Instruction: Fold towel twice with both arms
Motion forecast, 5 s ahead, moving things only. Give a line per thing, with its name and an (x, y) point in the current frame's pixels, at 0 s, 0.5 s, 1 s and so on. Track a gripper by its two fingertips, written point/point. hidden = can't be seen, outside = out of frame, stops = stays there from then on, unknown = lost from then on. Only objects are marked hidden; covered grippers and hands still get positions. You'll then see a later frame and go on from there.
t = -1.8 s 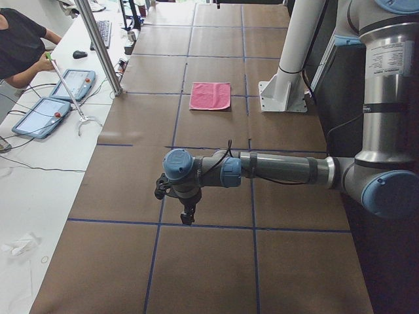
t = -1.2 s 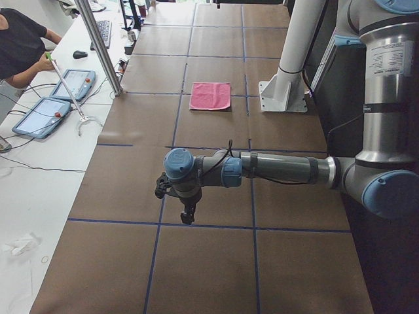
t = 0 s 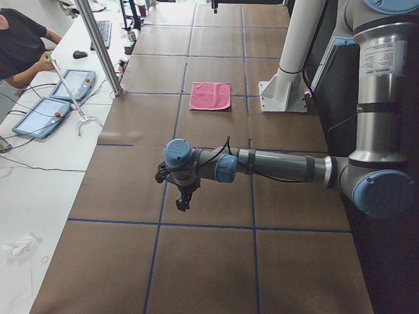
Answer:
robot's left gripper: (188, 207)/(198, 187) (187, 187)/(194, 168) (192, 158)/(196, 141) (200, 132)/(201, 117) (207, 124)/(207, 110) (209, 123)/(208, 109) (209, 122)/(208, 109) (209, 122)/(208, 108) (210, 121)/(209, 108) (221, 117)/(218, 104) (231, 113)/(227, 101)
robot's right gripper: (216, 14)/(213, 9) (217, 23)/(215, 19) (220, 44)/(220, 39) (224, 68)/(227, 63) (226, 80)/(230, 74) (224, 84)/(230, 79) (226, 86)/(230, 81) (227, 85)/(229, 83) (228, 84)/(228, 84) stops

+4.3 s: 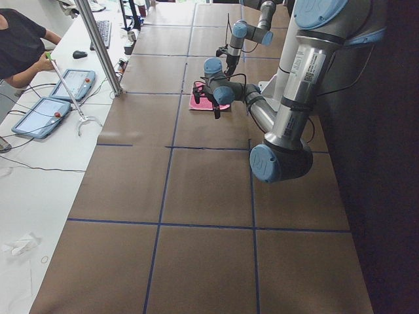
robot's left gripper: (217, 118)/(214, 105) (229, 114)/(225, 102) (230, 112)/(226, 101) (228, 110)/(226, 107) (227, 105)/(227, 105) (228, 102)/(228, 102) (226, 98)/(226, 98) (217, 96)/(216, 96) (207, 98)/(207, 98) (203, 99)/(203, 99) (199, 101)/(199, 101)
robot's right gripper: (227, 82)/(227, 82) (227, 81)/(227, 81) (227, 81)/(227, 81) (227, 81)/(227, 81) (227, 79)/(227, 79) (231, 75)/(231, 75) (231, 74)/(231, 74) (218, 71)/(218, 71) (210, 71)/(210, 71) (203, 74)/(203, 74) (202, 74)/(202, 74)

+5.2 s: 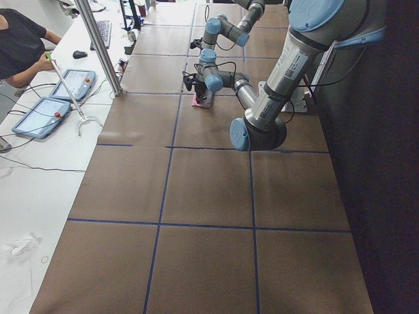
robot's left gripper: (198, 102)/(198, 101) (196, 107)/(192, 99) (195, 105)/(191, 95) (207, 105)/(201, 96) (212, 108)/(206, 99) (213, 110)/(207, 102) (214, 111)/(208, 103) (211, 107)/(211, 106) (211, 102)/(211, 102) (209, 89)/(209, 89) (209, 79)/(209, 79)
robot's right gripper: (201, 74)/(201, 74) (198, 75)/(202, 72) (200, 70)/(208, 66) (201, 61)/(209, 56) (202, 58)/(209, 54) (202, 59)/(209, 54) (202, 59)/(209, 54) (202, 58)/(209, 53) (202, 57)/(209, 52) (198, 42)/(205, 38) (200, 31)/(206, 27)

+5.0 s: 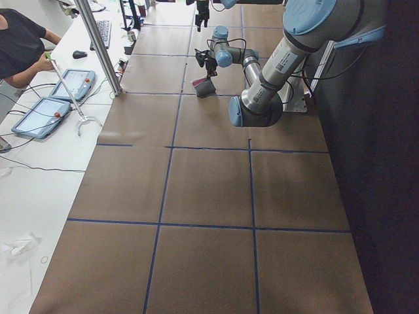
pink and grey towel: (204, 87) (202, 84) (200, 82) (198, 81) stops
robot's left gripper: (209, 79)/(209, 79) (208, 74)/(207, 74) (203, 70)/(203, 70) (196, 70)/(195, 68) (194, 70)/(192, 62) (194, 69)/(191, 57) (193, 85)/(193, 73) (190, 115)/(194, 101) (180, 156)/(190, 141) (181, 197)/(193, 178) (196, 221)/(204, 199)
robot's right gripper: (200, 31)/(206, 27) (201, 30)/(207, 26) (202, 29)/(208, 25) (202, 28)/(208, 24) (202, 28)/(208, 24) (203, 27)/(209, 23) (203, 25)/(208, 21) (206, 17)/(208, 12) (212, 10)/(212, 5) (216, 3)/outside (217, 3)/outside

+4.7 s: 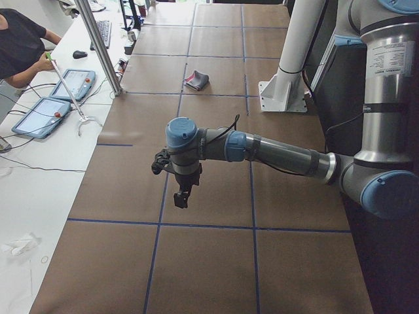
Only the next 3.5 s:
robot's left gripper: (186, 207)/(196, 186) (199, 226)/(206, 203) (198, 233)/(206, 210) (196, 229)/(202, 206) (192, 225)/(197, 202) stops

